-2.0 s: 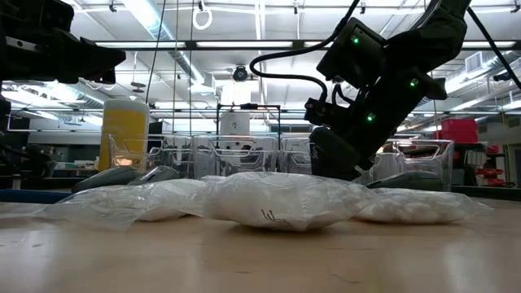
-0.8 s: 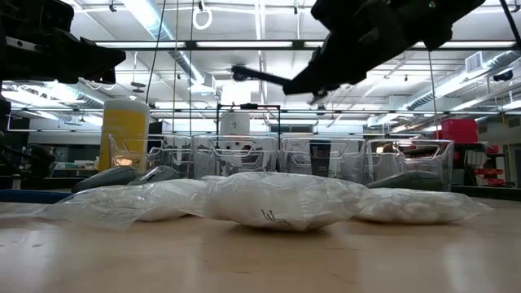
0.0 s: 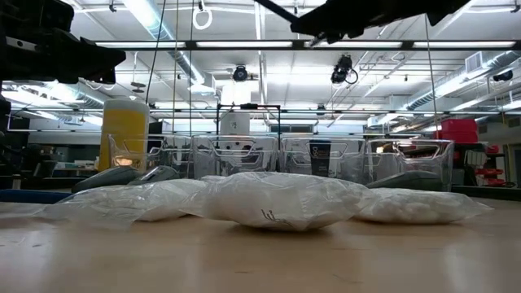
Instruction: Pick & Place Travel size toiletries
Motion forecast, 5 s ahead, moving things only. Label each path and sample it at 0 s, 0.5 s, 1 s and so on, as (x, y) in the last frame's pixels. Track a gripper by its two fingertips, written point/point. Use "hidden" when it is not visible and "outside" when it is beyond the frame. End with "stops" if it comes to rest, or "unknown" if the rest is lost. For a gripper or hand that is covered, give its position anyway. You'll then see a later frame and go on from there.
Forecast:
dark razor: (286, 16) (299, 36) (333, 97) (365, 120) (383, 131) (391, 143) (391, 169) (391, 175) stops
robot's right gripper: (296, 26)/(294, 28) (305, 44)/(305, 45) (342, 105)/(344, 106) (365, 121)/(367, 122) (386, 136)/(389, 136) (388, 145)/(392, 146) (385, 145)/(392, 147) (373, 134)/(383, 136) (350, 94)/(353, 98) (353, 80)/(348, 88) (362, 74)/(352, 87)

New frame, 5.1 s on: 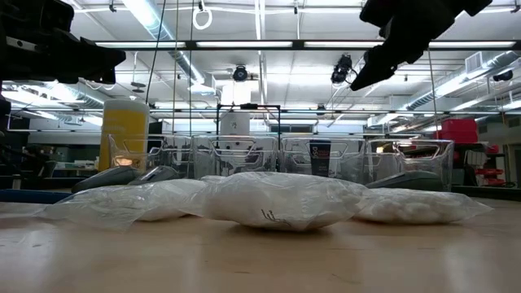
robot's right gripper: (365, 77)/(353, 90) (376, 118)/(360, 125) (381, 94)/(362, 101) (375, 145)/(360, 148) (368, 140)/(348, 143) (373, 162)/(347, 166) (362, 152)/(338, 158) (350, 128)/(330, 130) (342, 95)/(325, 101) (398, 100)/(370, 107) (421, 106)/(390, 113)

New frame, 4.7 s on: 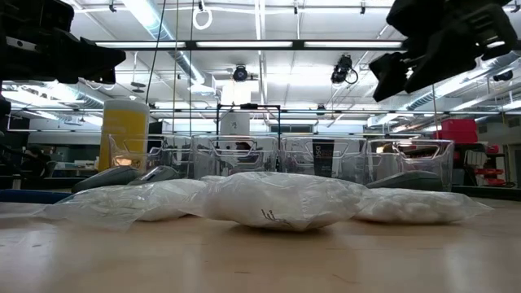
grey toiletry bottle: (405, 183) (405, 183) (405, 183) (405, 183) (405, 183) (405, 183) (405, 183) (404, 182) (381, 151) (345, 95) (314, 28)
robot's right gripper: (406, 92)/(377, 100) (424, 109)/(392, 117) (429, 139)/(401, 144) (418, 154)/(398, 153) (419, 172)/(399, 167) (427, 187)/(404, 180) (427, 191)/(409, 185) (426, 191)/(409, 185) (411, 166)/(395, 164) (367, 99)/(354, 102) (334, 35)/(326, 45)

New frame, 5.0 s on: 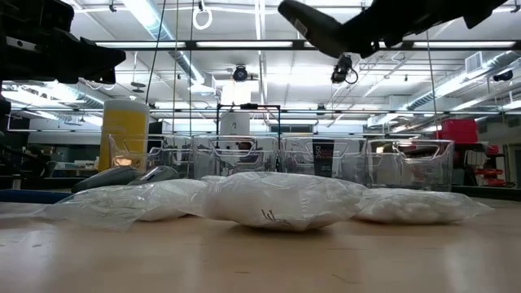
grey toiletry bottle: (314, 28) (317, 12) (319, 2) hidden (313, 3) stops
robot's left gripper: (125, 58)/(122, 57) (124, 58)/(122, 57) (124, 58)/(122, 57) (125, 58)/(123, 58) (99, 13)/(95, 13) (130, 20)/(129, 18) (134, 14)/(132, 11) (159, 9)/(158, 7) outside outside outside
robot's right gripper: (334, 35)/(326, 45) (327, 17)/(321, 30) outside/(316, 3) outside/(314, 5) outside/(315, 17) stops

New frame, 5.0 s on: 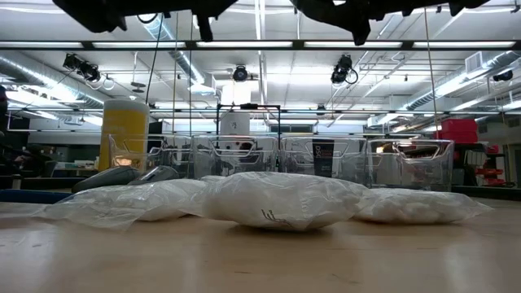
robot's right gripper: outside/(314, 14) outside/(313, 3) outside stops

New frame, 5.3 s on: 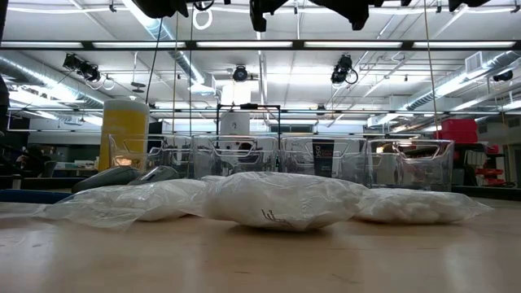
grey toiletry bottle: hidden (303, 1) (284, 23) (265, 58) (245, 92) (237, 124) (236, 139) (240, 155) hidden hidden hidden
robot's left gripper: outside outside (289, 18)/outside (275, 54)/(283, 41) (249, 97)/(259, 89) (242, 126)/(253, 120) (242, 137)/(253, 132) (240, 139)/(253, 133) (240, 139)/(254, 132) (245, 134)/(253, 129) (268, 98)/(270, 96)
robot's right gripper: outside outside (348, 8)/(343, 19) (350, 21)/(347, 27) (353, 38)/(351, 41) (352, 43)/(351, 46) stops

